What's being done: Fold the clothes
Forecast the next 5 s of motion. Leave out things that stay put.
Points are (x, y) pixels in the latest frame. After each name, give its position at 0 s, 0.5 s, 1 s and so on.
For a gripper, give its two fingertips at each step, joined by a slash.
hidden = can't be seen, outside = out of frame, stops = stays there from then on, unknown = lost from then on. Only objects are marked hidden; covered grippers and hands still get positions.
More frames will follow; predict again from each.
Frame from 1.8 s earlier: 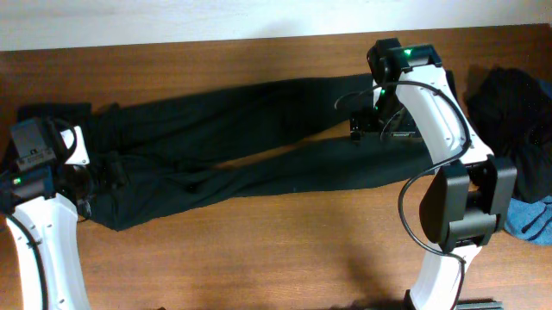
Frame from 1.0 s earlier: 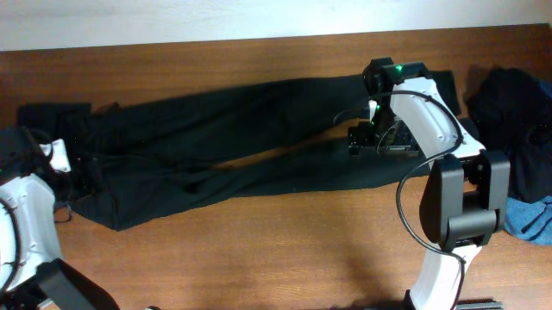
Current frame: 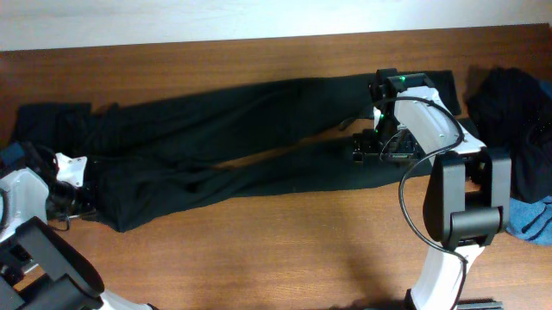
black trousers: (249, 147) (244, 147) (242, 147) (236, 149) (234, 152) stops
robot's left gripper: (88, 210)/(105, 206) (72, 187)/(75, 186) (72, 187)/(75, 186) (52, 197)/(55, 196) (52, 209)/(59, 206) (35, 236)/(75, 211) (34, 213)/(73, 184) (79, 190)/(121, 172) (80, 186)/(122, 167) (101, 170)/(141, 154) (100, 168)/(141, 153)
robot's right gripper: (361, 163)/(400, 164) (381, 160)/(420, 166) (406, 169)/(433, 177) (425, 164)/(449, 173) (428, 161)/(452, 170) (422, 155)/(456, 169) (422, 153)/(457, 168) (425, 142)/(461, 157) (376, 139)/(410, 136) (358, 136)/(374, 122) (361, 153)/(368, 135)

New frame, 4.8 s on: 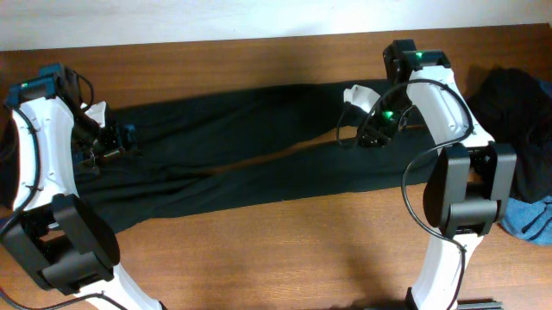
black trousers: (234, 153) (234, 153) (234, 153) (235, 152) (232, 149) (228, 145) stops
robot's right gripper: (361, 143)/(371, 126) (359, 155)/(364, 136) (357, 154)/(361, 134) (357, 152)/(360, 139) (360, 143)/(360, 143) (361, 113)/(361, 113) (367, 111)/(367, 111) (368, 123)/(368, 123) (356, 111)/(356, 111) (354, 92)/(354, 92) (354, 135)/(354, 135)

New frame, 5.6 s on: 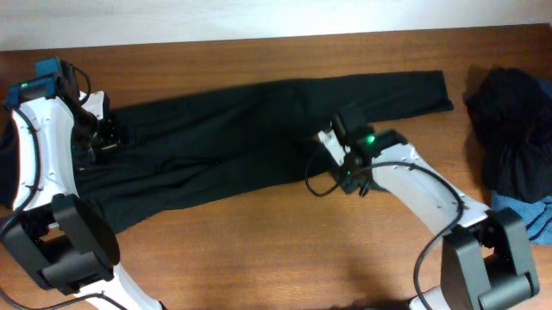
robot's right gripper: (351, 176)/(351, 175) (344, 189)/(371, 173) (361, 143)/(389, 135) (334, 134)/(335, 134) (318, 176)/(318, 176) (330, 178)/(330, 178) (406, 145)/(420, 148) (405, 144)/(431, 154) (399, 155)/(424, 165) (400, 162)/(419, 169) (410, 168)/(411, 168)

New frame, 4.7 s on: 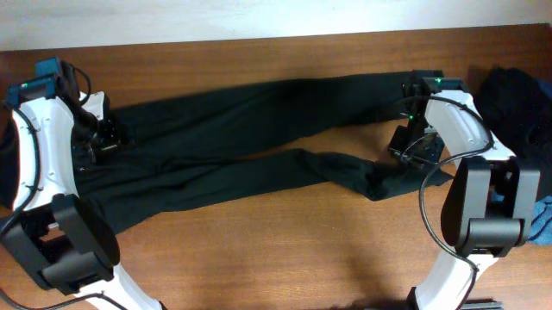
robot's right gripper: (408, 166)/(408, 166) (414, 149)/(414, 149) (414, 115)/(414, 115) (417, 116)/(417, 116) (421, 149)/(421, 149) (431, 174)/(431, 174) (424, 197)/(438, 207) (446, 209)/(467, 228) (476, 162)/(505, 187) (447, 175)/(474, 194) (454, 168)/(468, 180)

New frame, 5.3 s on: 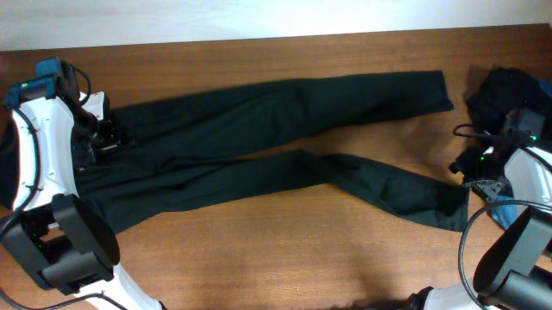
robot's left gripper: (97, 156)/(138, 144) (97, 156)/(138, 144) (97, 156)/(138, 144) (97, 156)/(138, 144) (97, 156)/(138, 144) (96, 154)/(137, 141) (108, 161)/(147, 146) (84, 171)/(130, 154) (76, 219)/(109, 190) (85, 221)/(110, 201) (101, 214)/(107, 209)
robot's right gripper: (455, 171)/(474, 189) (461, 182)/(477, 200) (458, 185)/(474, 202) (456, 189)/(465, 198) (453, 178)/(453, 178) (430, 131)/(430, 131) (438, 119)/(438, 119) (440, 113)/(441, 113) stops

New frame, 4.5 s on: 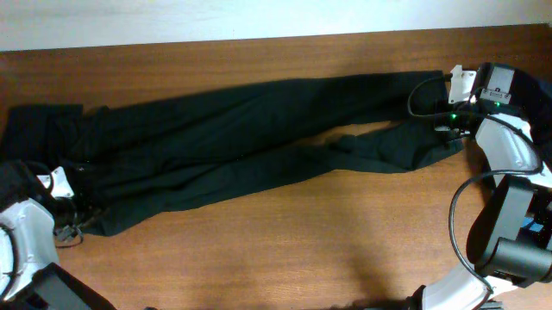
robot's left gripper: (85, 221)/(110, 201) (101, 214)/(107, 209) (102, 211)/(107, 207) (108, 209)/(108, 209) (119, 220)/(119, 220) (101, 215)/(101, 215) (101, 230)/(101, 230) (92, 241)/(113, 223) (79, 177)/(109, 161) (98, 161)/(102, 159) (116, 190)/(120, 188)
robot's right gripper: (439, 112)/(440, 112) (440, 111)/(440, 111) (444, 112)/(444, 112) (448, 110)/(448, 110) (469, 105)/(469, 105) (461, 110)/(461, 110) (465, 101)/(465, 101) (460, 103)/(498, 101) (464, 80)/(507, 79) (427, 94)/(453, 91) (432, 111)/(438, 111)

